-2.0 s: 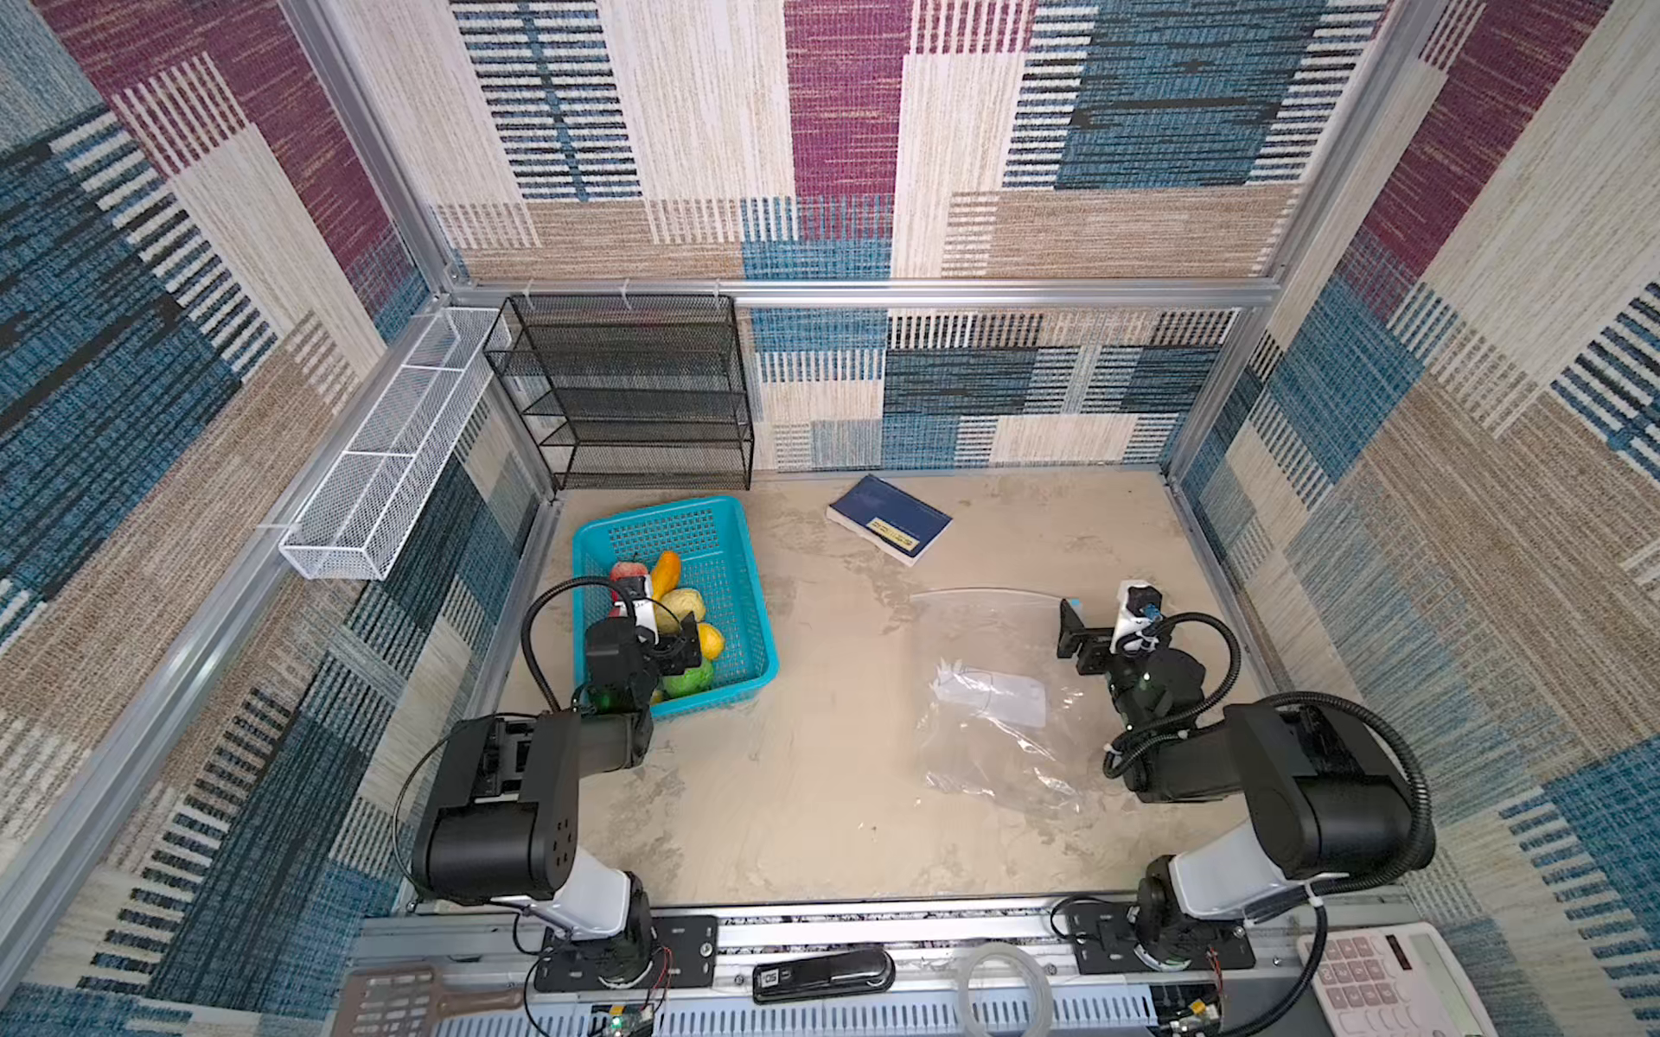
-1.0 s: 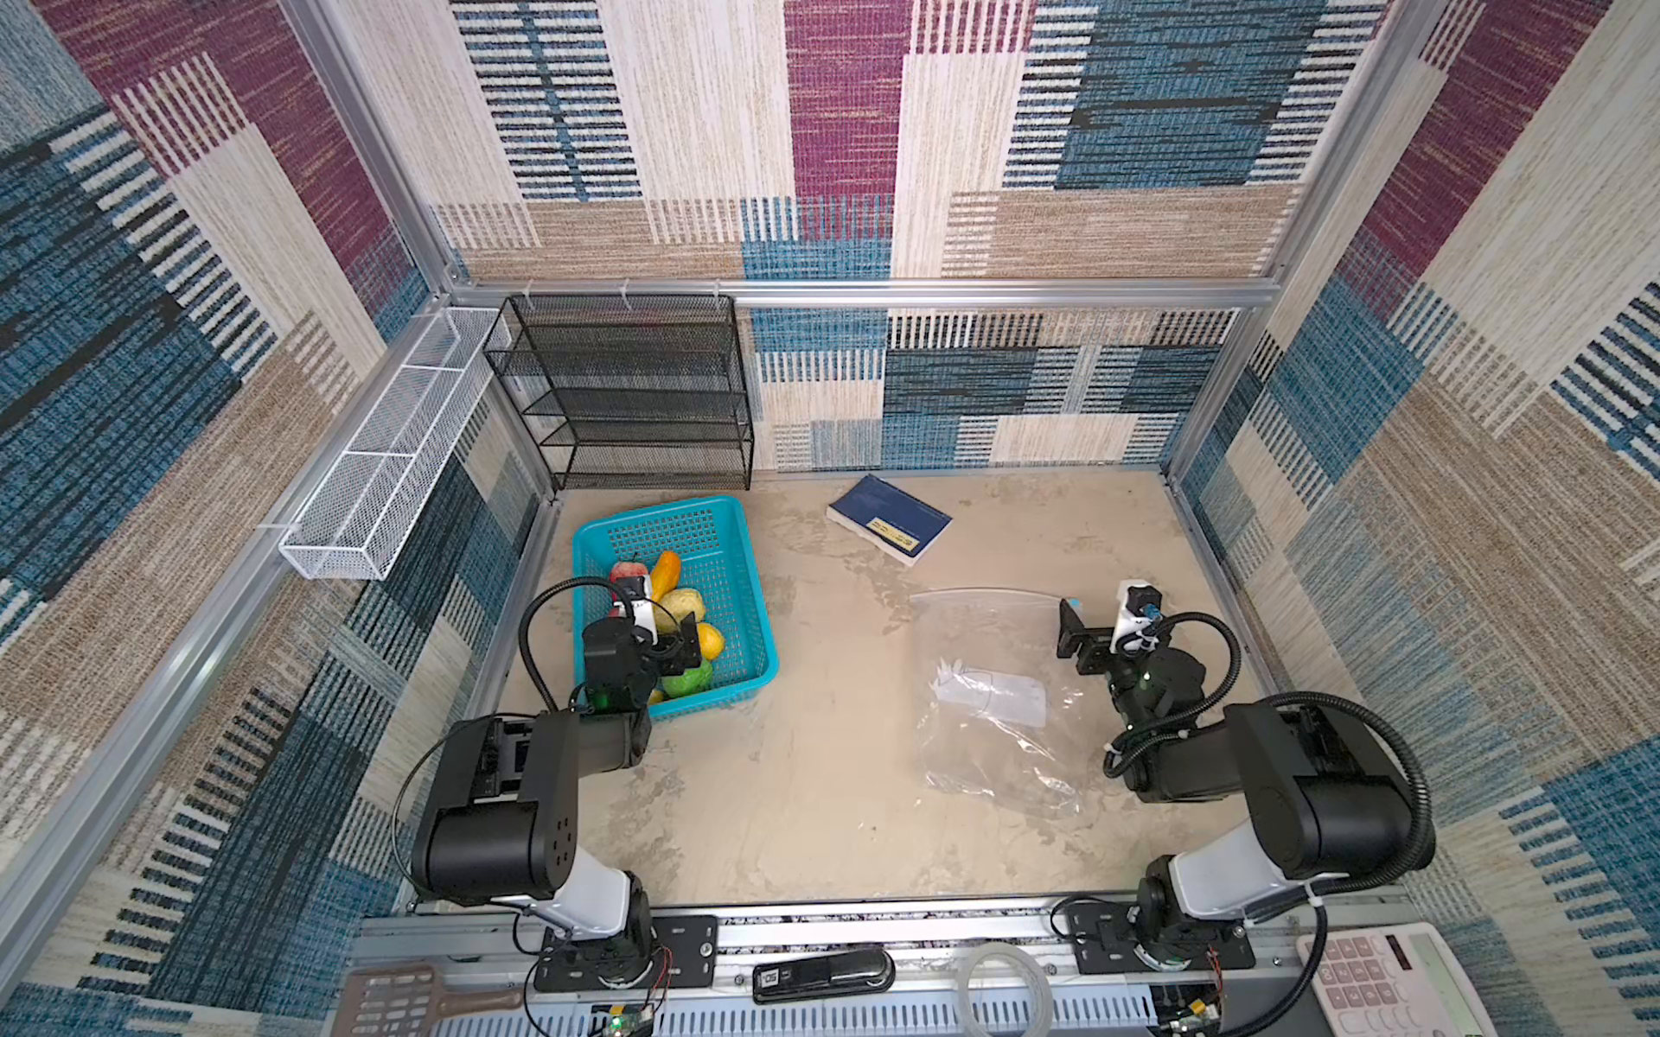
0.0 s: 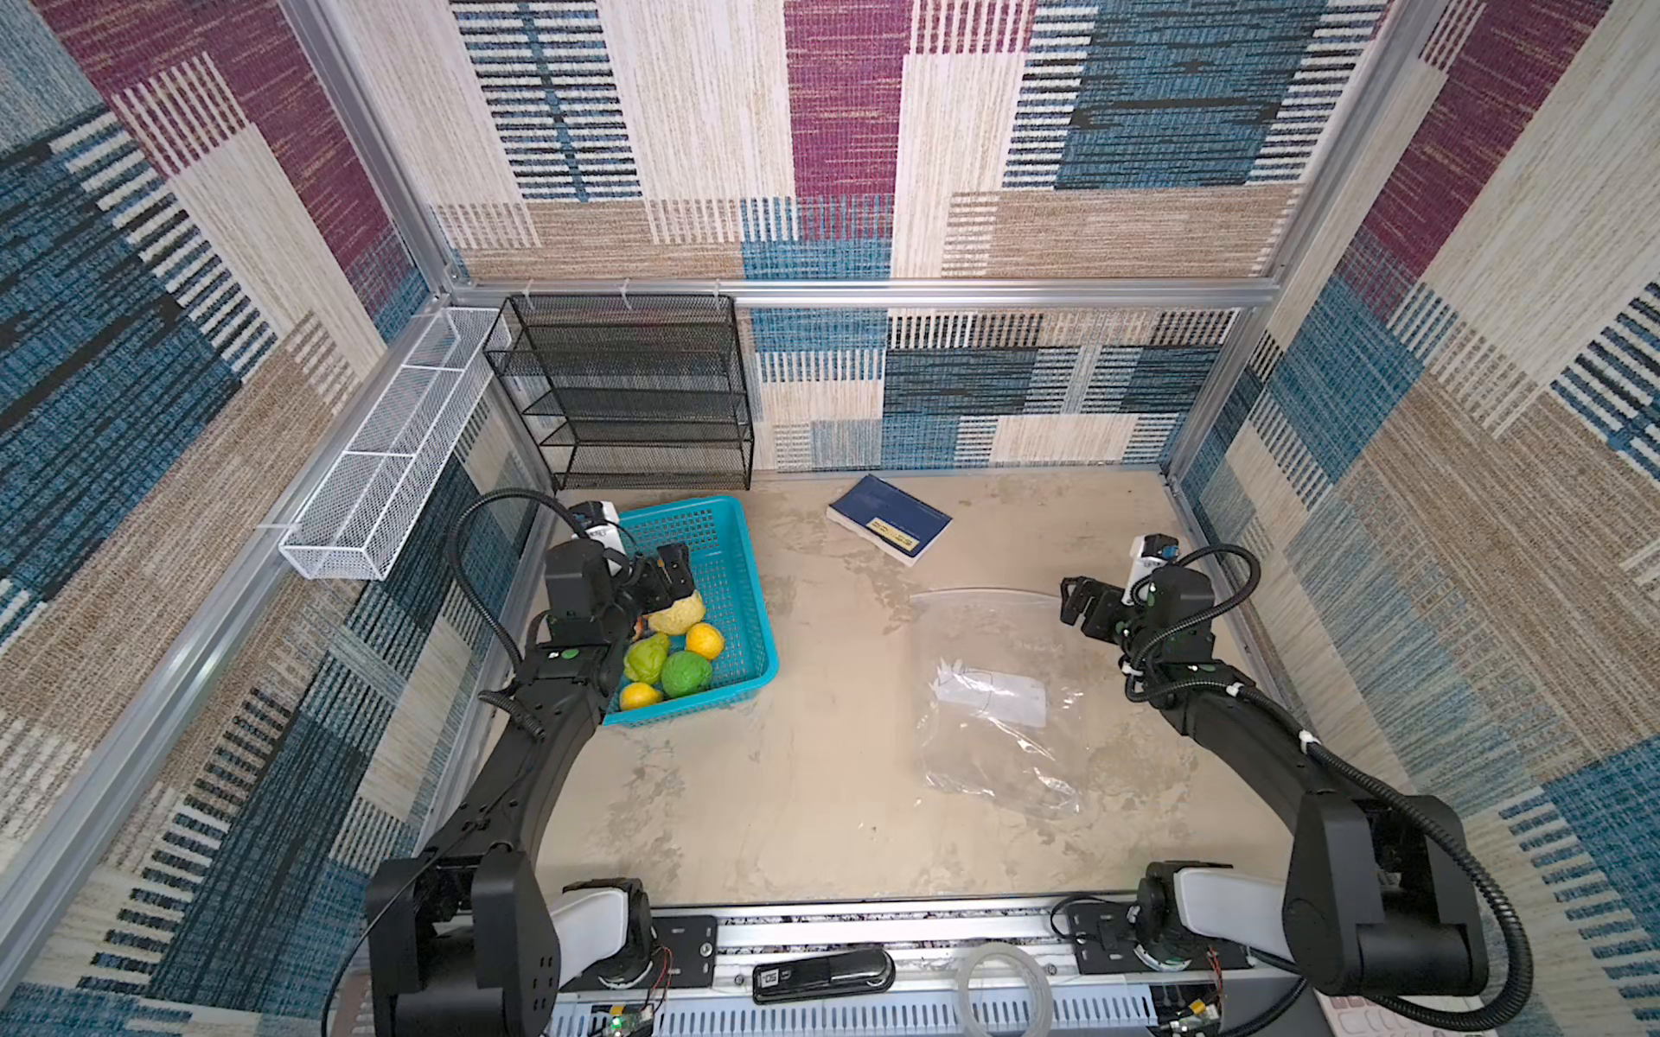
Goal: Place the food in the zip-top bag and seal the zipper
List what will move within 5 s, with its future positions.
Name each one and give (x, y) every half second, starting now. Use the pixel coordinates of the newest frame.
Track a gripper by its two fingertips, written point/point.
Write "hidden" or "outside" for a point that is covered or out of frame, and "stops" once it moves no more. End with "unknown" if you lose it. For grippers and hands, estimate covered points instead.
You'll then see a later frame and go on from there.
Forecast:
clear zip-top bag: (1001, 697) (1001, 697) (1008, 675) (1019, 638) (1052, 565) (1026, 607) (1007, 634) (1002, 645) (997, 646) (967, 612) (913, 485)
robot's left gripper: (624, 566)/(686, 547) (759, 607)/(813, 598) (791, 621)/(845, 617) (805, 619)/(859, 603) (845, 588)/(890, 556) (885, 568)/(909, 516) (936, 571)/(953, 518) (945, 562)/(957, 523) (961, 554)/(961, 554) (946, 529)/(947, 528) (935, 470)/(936, 470)
robot's right gripper: (1066, 581)/(1125, 599) (1058, 615)/(1108, 634) (1051, 637)/(1067, 642) (1059, 558)/(1061, 559) (1040, 508)/(1042, 508) (1017, 564)/(1019, 563) (1011, 577)/(1012, 576) (996, 591)/(998, 590) (994, 592)/(995, 591) (983, 595)/(1006, 578) (996, 555)/(1041, 530)

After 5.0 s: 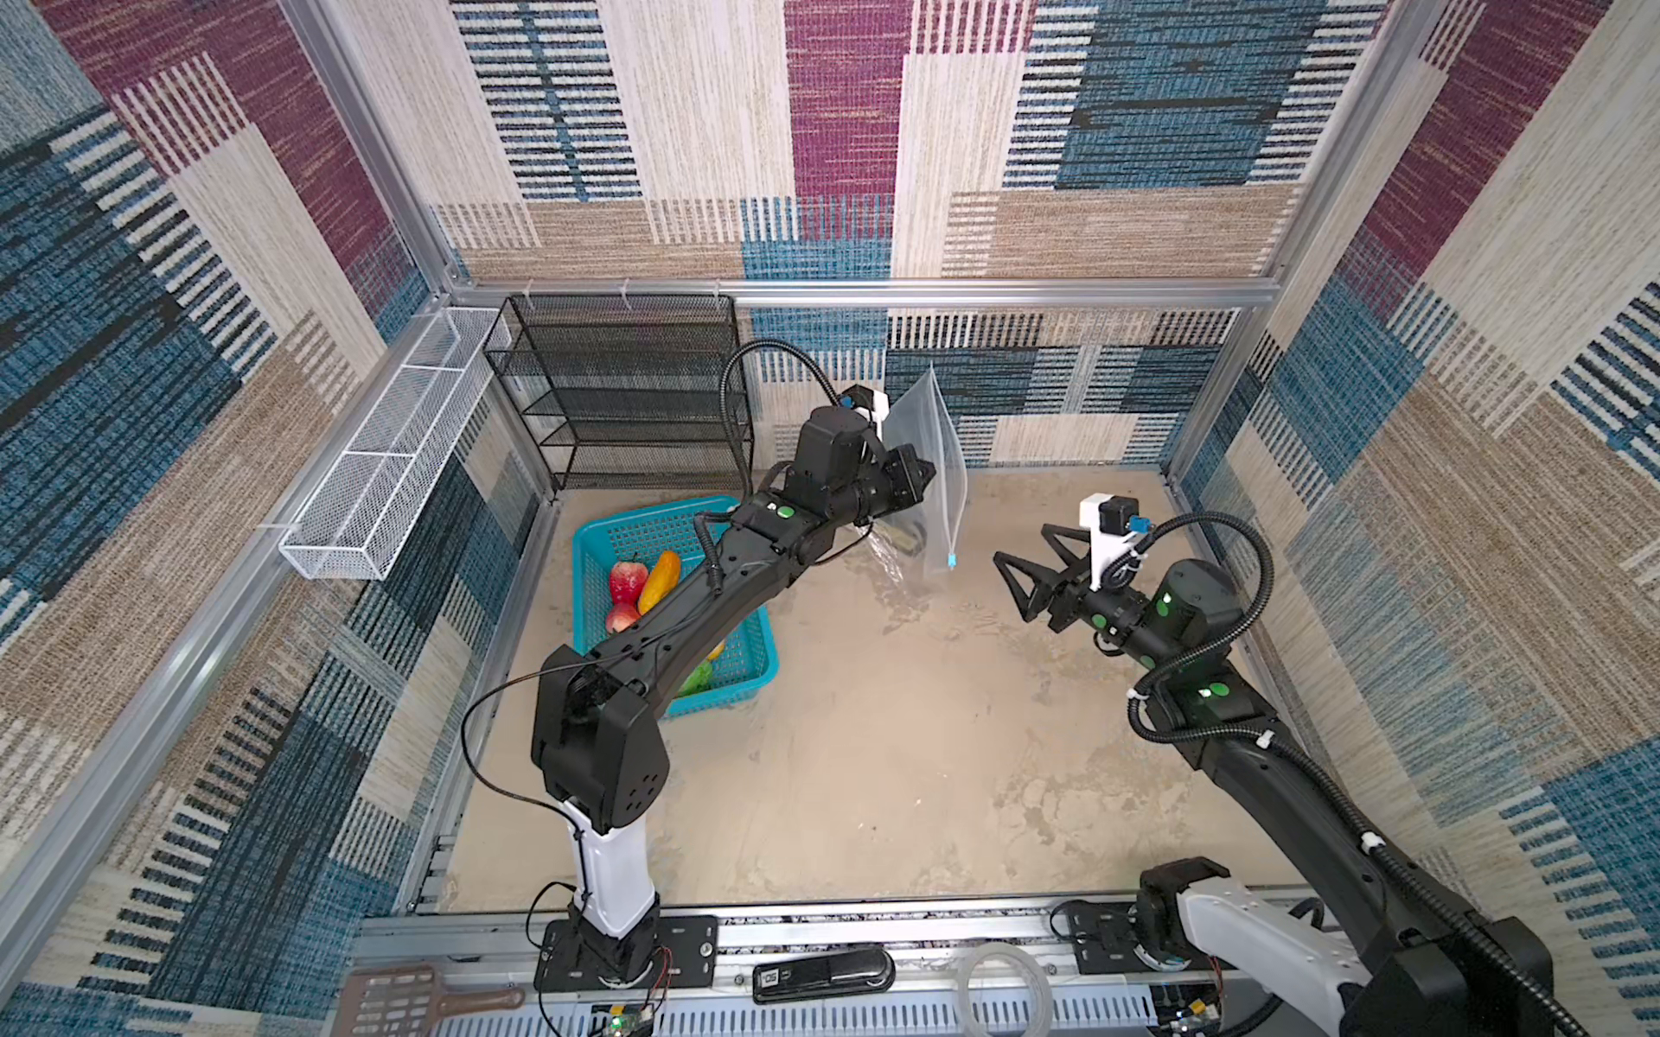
clear zip-top bag: (913, 485) (931, 557) (929, 557) (948, 553) (1031, 556) (1013, 577) (1012, 581) (1001, 568) (999, 576) (982, 590) (970, 588)
robot's left gripper: (935, 470)/(936, 470) (940, 562)/(940, 562) (944, 560)/(945, 560) (946, 559)/(947, 559) (975, 579)/(975, 579) (904, 594)/(942, 591) (928, 583)/(970, 585) (938, 586)/(939, 587) (928, 597)/(929, 597) (876, 594)/(911, 597) (753, 594)/(797, 589)
robot's right gripper: (996, 555)/(1041, 530) (986, 540)/(1014, 538) (965, 559)/(989, 561) (1000, 552)/(1002, 553) (1027, 542)/(1030, 541) (982, 575)/(983, 575) (974, 579)/(976, 579) (998, 556)/(1000, 556) (1023, 548)/(1026, 548) (968, 574)/(970, 574) (958, 573)/(960, 573)

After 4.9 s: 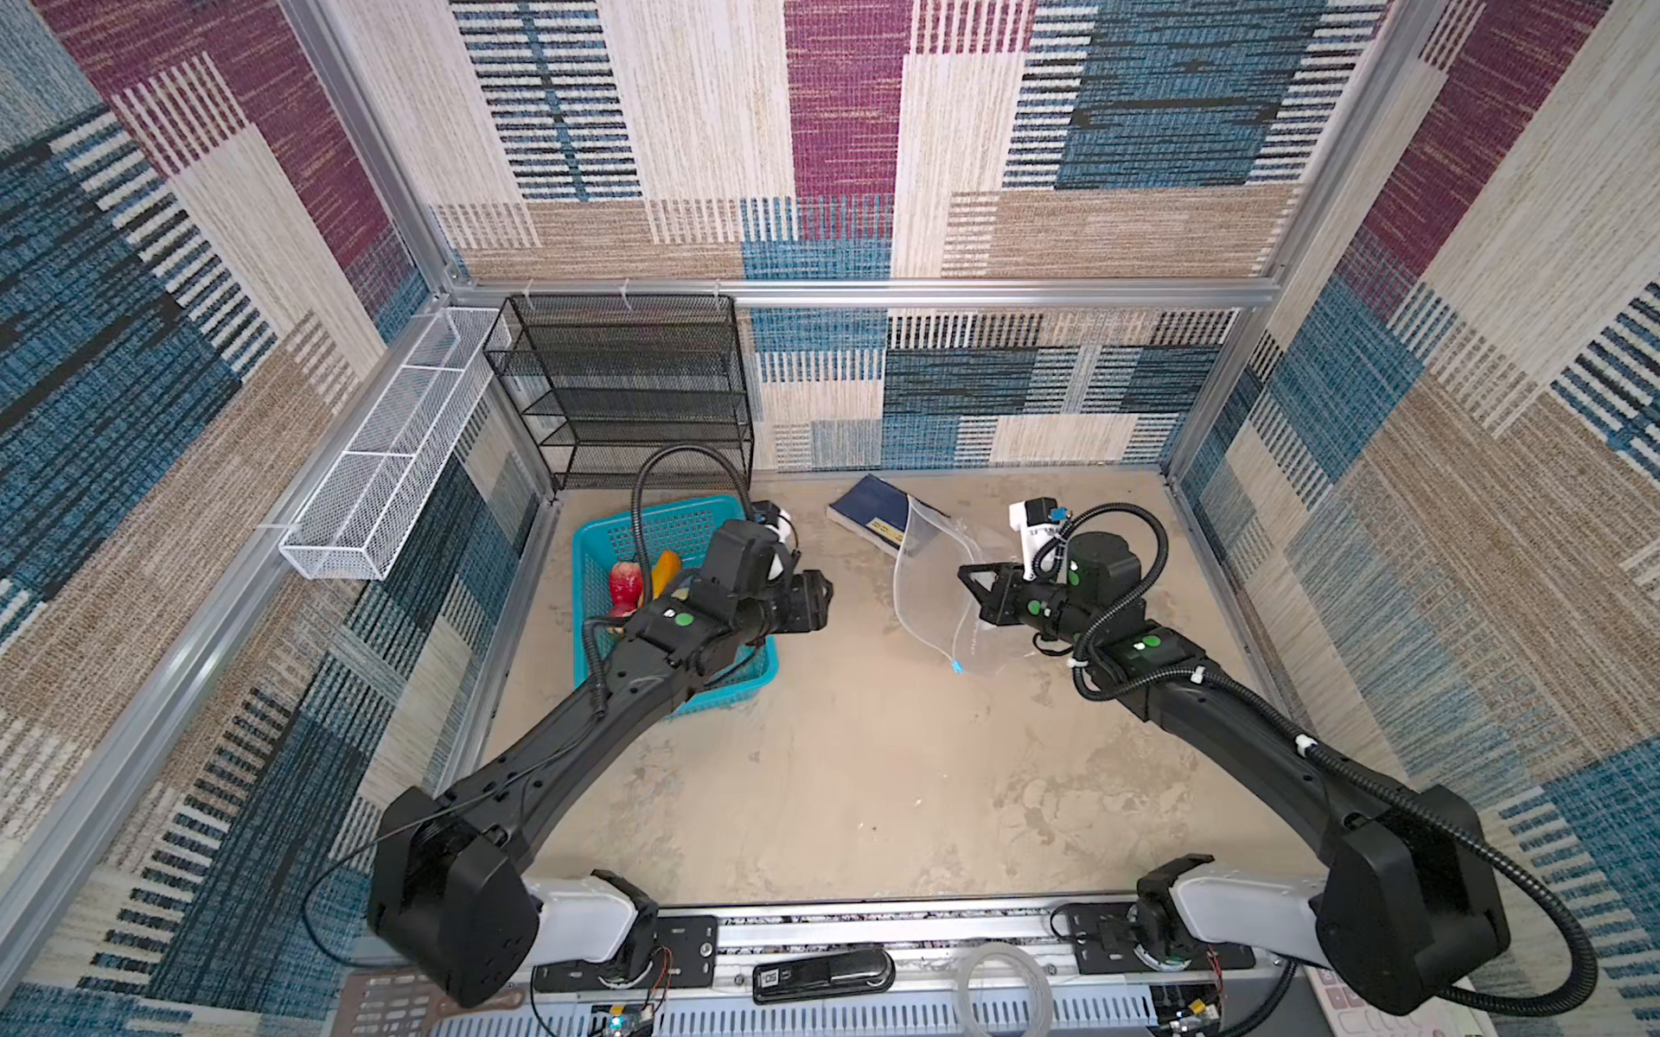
small round orange: hidden hidden (707, 641) hidden hidden (721, 646) hidden hidden (905, 609) (935, 609) hidden
robot's left gripper: (789, 591)/(832, 589) (692, 617)/(734, 603) (691, 628)/(733, 614) (700, 648)/(742, 633) (715, 654)/(755, 639) (711, 647)/(746, 636) (712, 637)/(739, 628) (787, 609)/(813, 602) (918, 603)/(943, 600) (926, 611)/(951, 606) (928, 630)/(959, 624)
robot's right gripper: (959, 571)/(961, 571) (959, 573)/(960, 573) (959, 574)/(961, 574) (959, 579)/(961, 579) (961, 579)/(963, 579) (961, 579)/(963, 579) (962, 579)/(964, 579) (957, 583)/(958, 584) (952, 590)/(954, 590) (958, 587)/(959, 587) (953, 613)/(955, 613)

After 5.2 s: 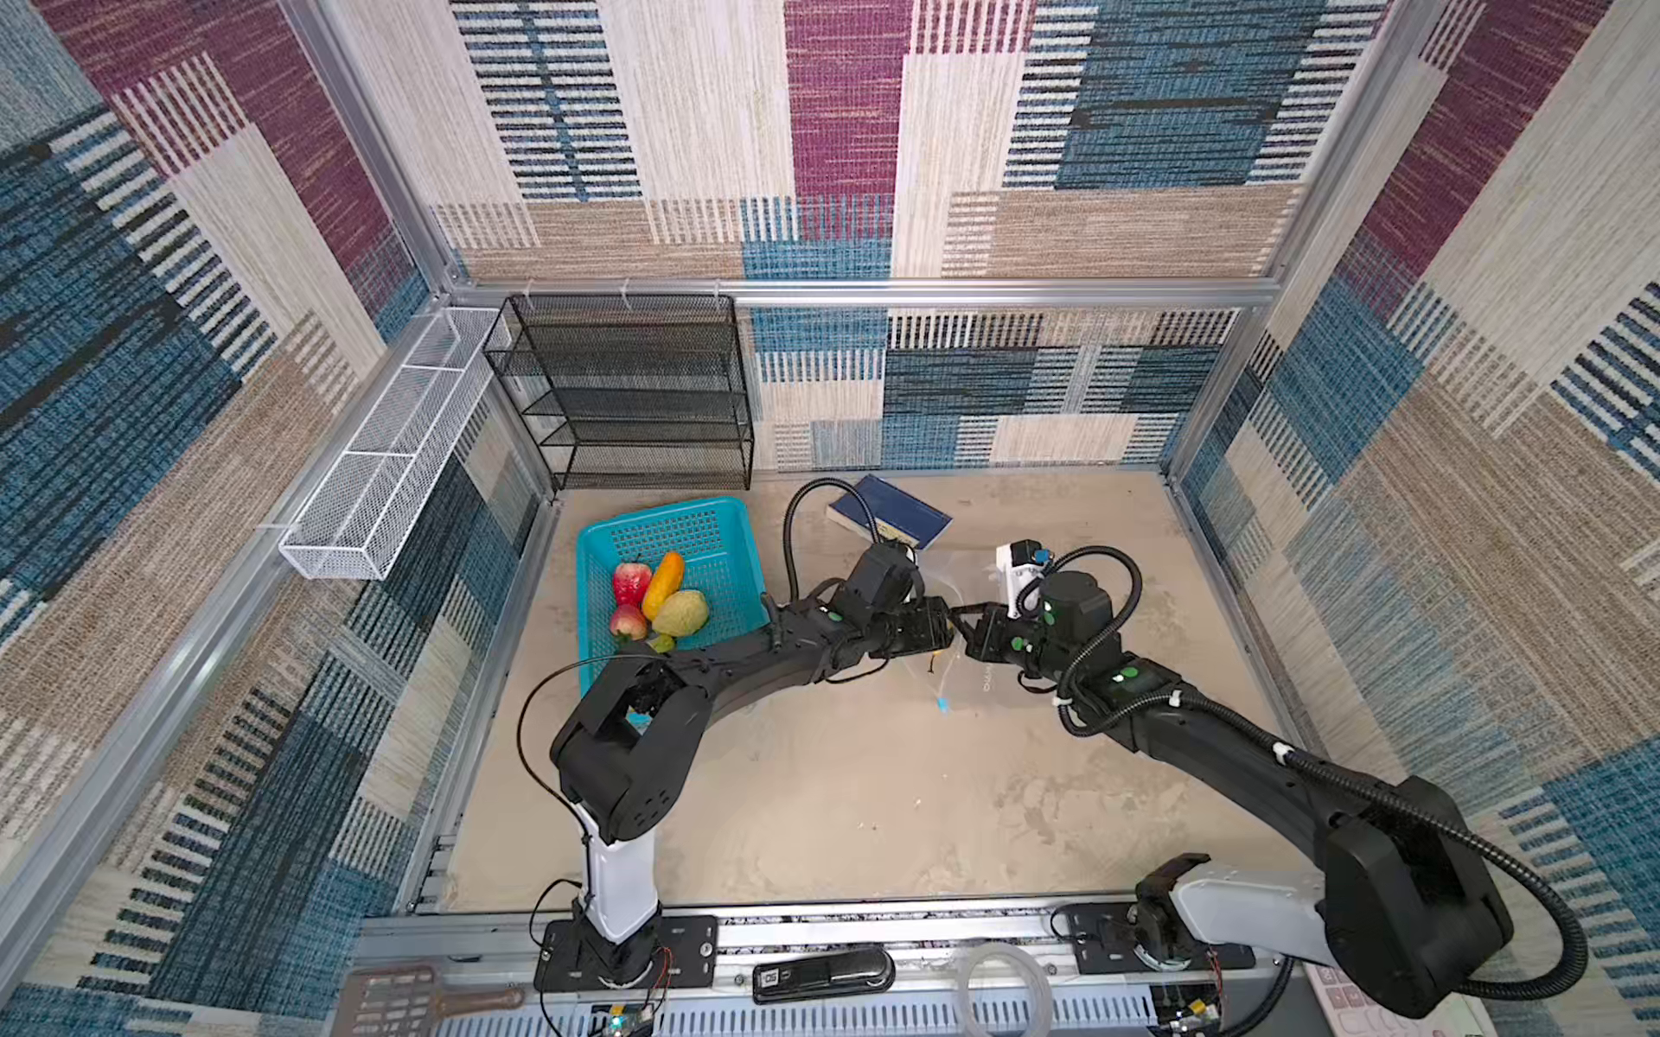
teal plastic basket: (680, 609) (680, 609) (680, 609) (686, 611) (721, 623) (747, 633) stops
pale yellow potato: (680, 612) (680, 612) (681, 612) (688, 613) hidden hidden (742, 638) (752, 635) (763, 633) hidden hidden
red apple: (633, 581) (633, 581) (633, 581) (635, 585) (665, 595) (687, 601) hidden hidden hidden hidden hidden
red-pink peach: (628, 622) (628, 622) (629, 622) (636, 623) hidden hidden hidden (690, 648) hidden hidden hidden
yellow-green pear: (651, 658) (651, 658) (651, 658) hidden hidden (721, 687) stops
robot's left gripper: (925, 634)/(961, 627) (915, 626)/(953, 619) (792, 613)/(835, 601) (775, 649)/(816, 637) (836, 666)/(875, 655) (771, 613)/(816, 606) (724, 623)/(770, 618) (736, 639)/(777, 632) (747, 650)/(787, 641) (752, 647)/(781, 641) (759, 624)/(790, 619)

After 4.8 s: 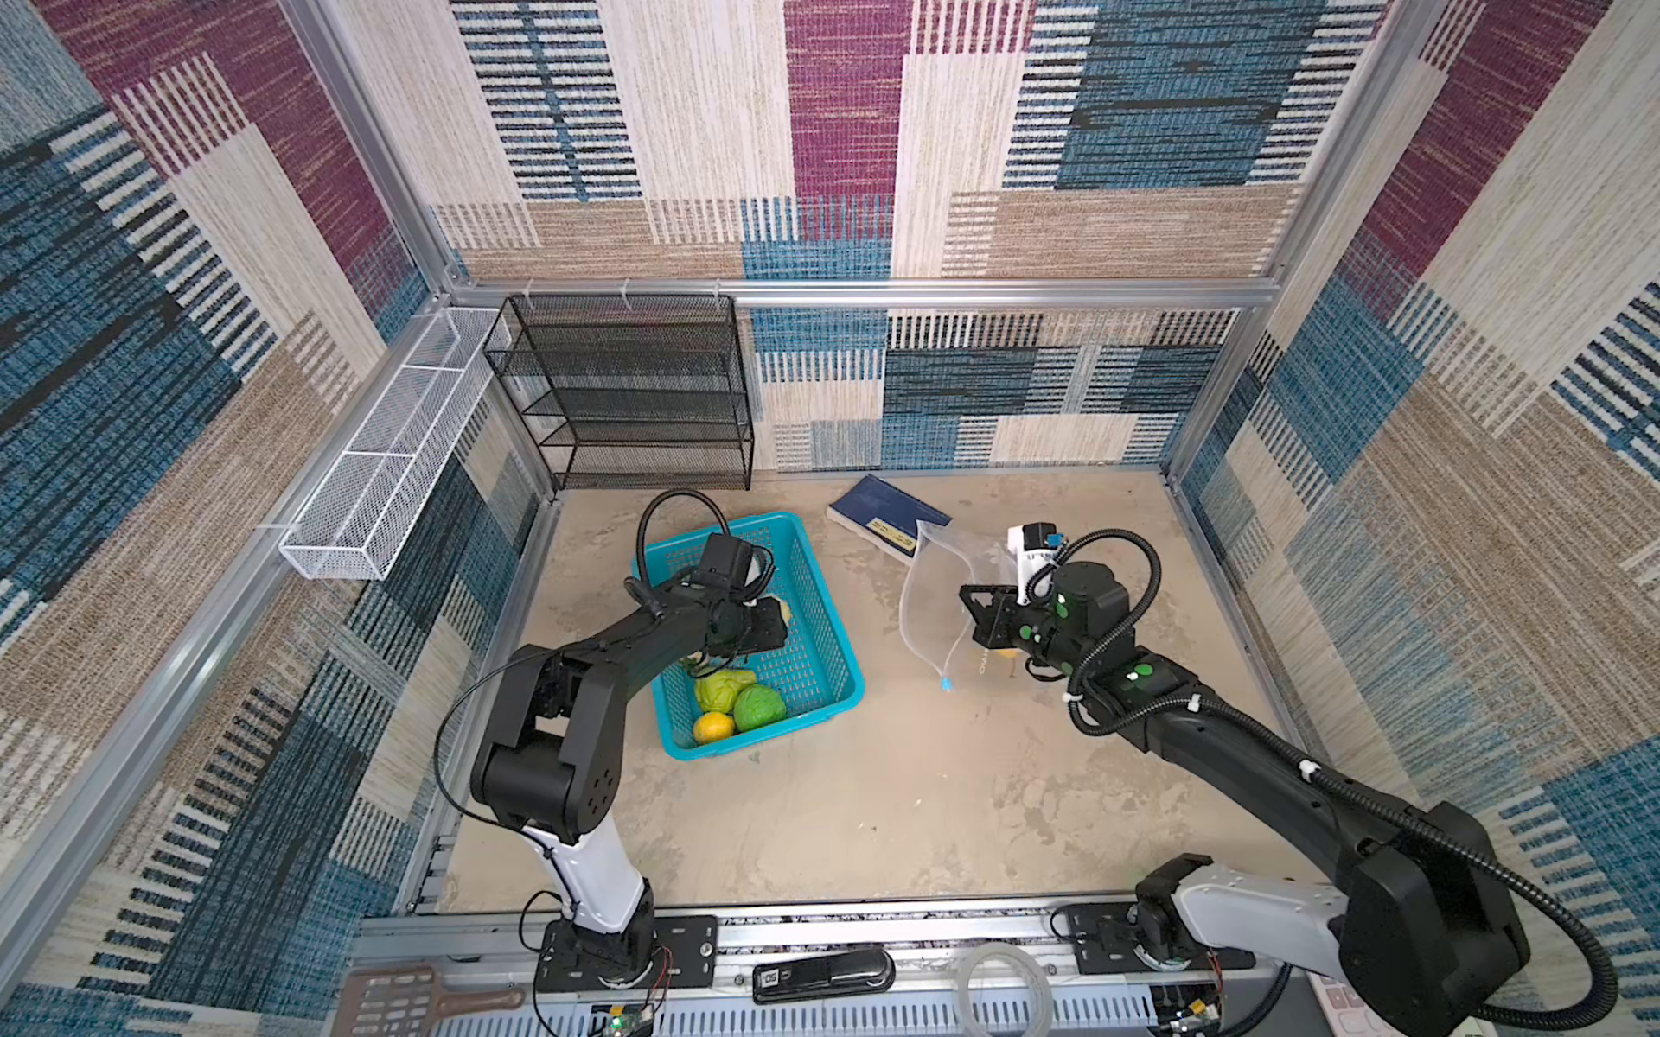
pale yellow potato: hidden (833, 588) (923, 607) (922, 603) (921, 600) (923, 601) (998, 657) (1021, 667) stops
robot's left gripper: (755, 639)/(785, 634) (803, 609)/(833, 608) (912, 627)/(938, 627) (918, 627)/(946, 623) (911, 618)/(940, 613) (912, 629)/(944, 622) (904, 620)/(946, 612) (809, 580)/(852, 573) (710, 598)/(755, 587) (705, 610)/(745, 602) (711, 625)/(749, 618)
robot's right gripper: (961, 591)/(962, 591) (961, 590)/(963, 591) (959, 594)/(961, 594) (951, 599)/(953, 599) (936, 615)/(937, 614) (941, 610)/(942, 610) (945, 606)/(947, 606) stops

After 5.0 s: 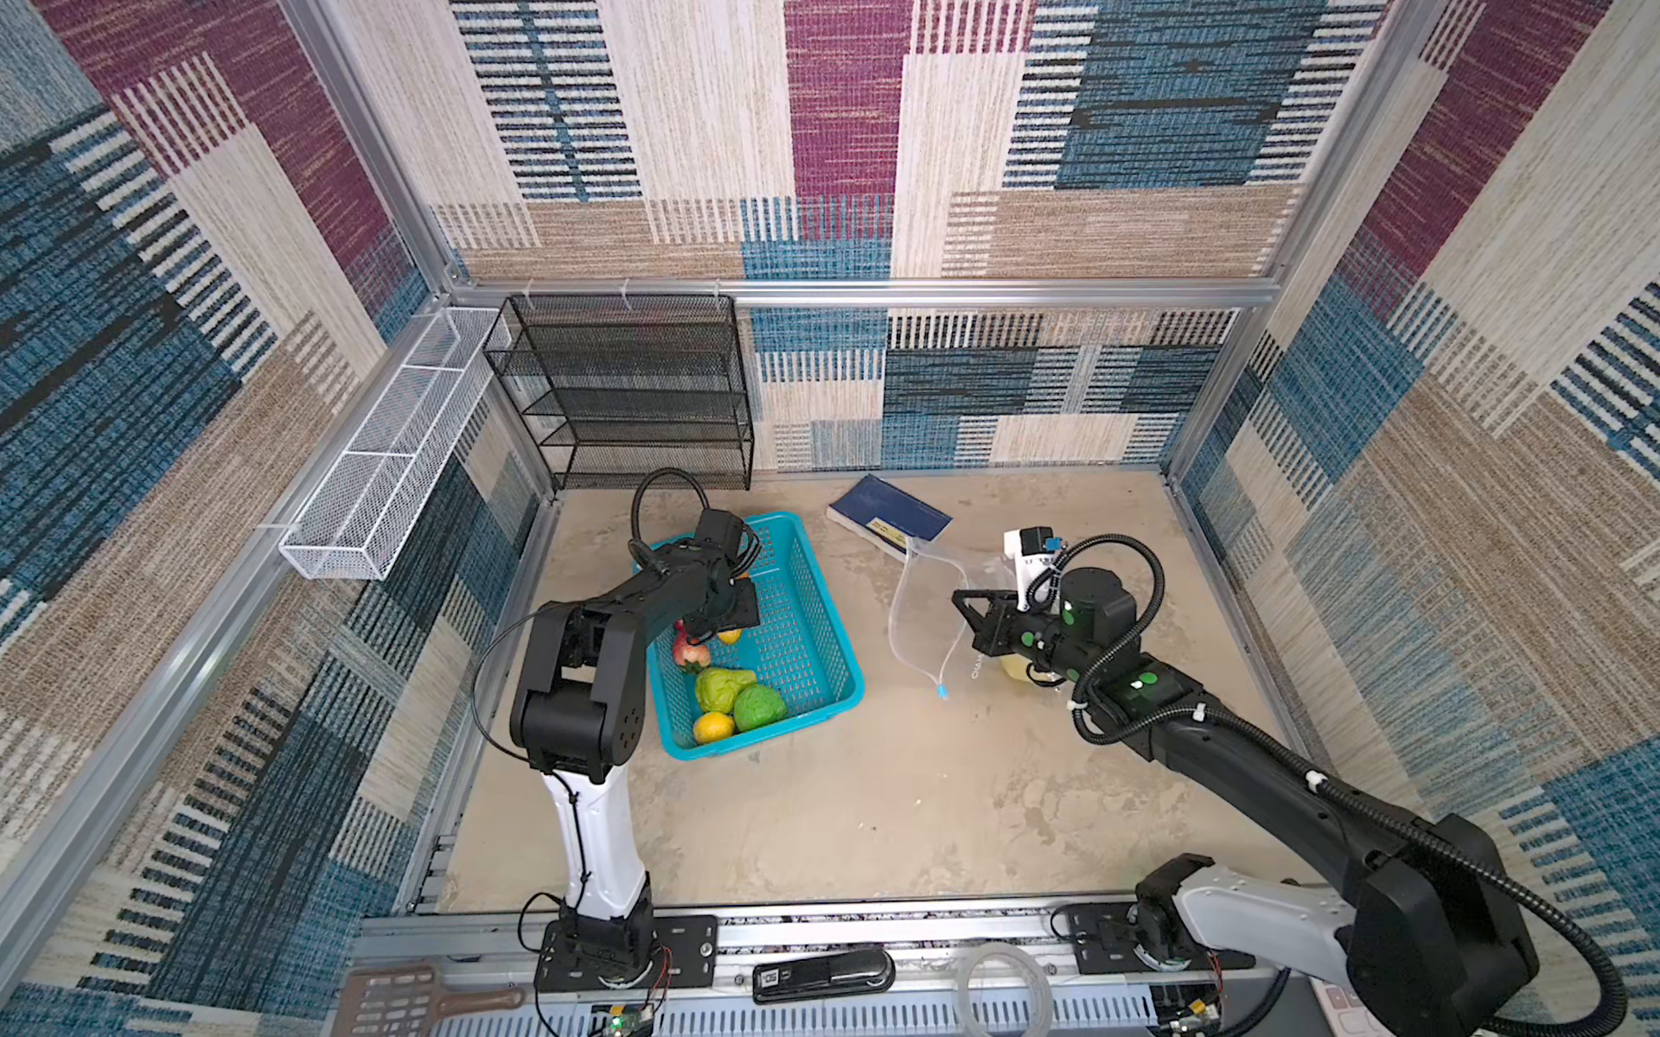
long orange-yellow mango: (729, 607) (729, 607) (747, 596) (835, 601) (897, 617) (926, 622) (935, 621) (978, 641) (1000, 652) stops
robot's left gripper: (711, 625)/(749, 618) (719, 625)/(742, 622) (736, 618)/(759, 613) (830, 625)/(848, 620) (912, 651)/(930, 651) (924, 629)/(943, 627) (912, 641)/(941, 636) (908, 620)/(942, 618) (772, 656)/(815, 648) (703, 684)/(748, 664) (722, 678)/(764, 657)

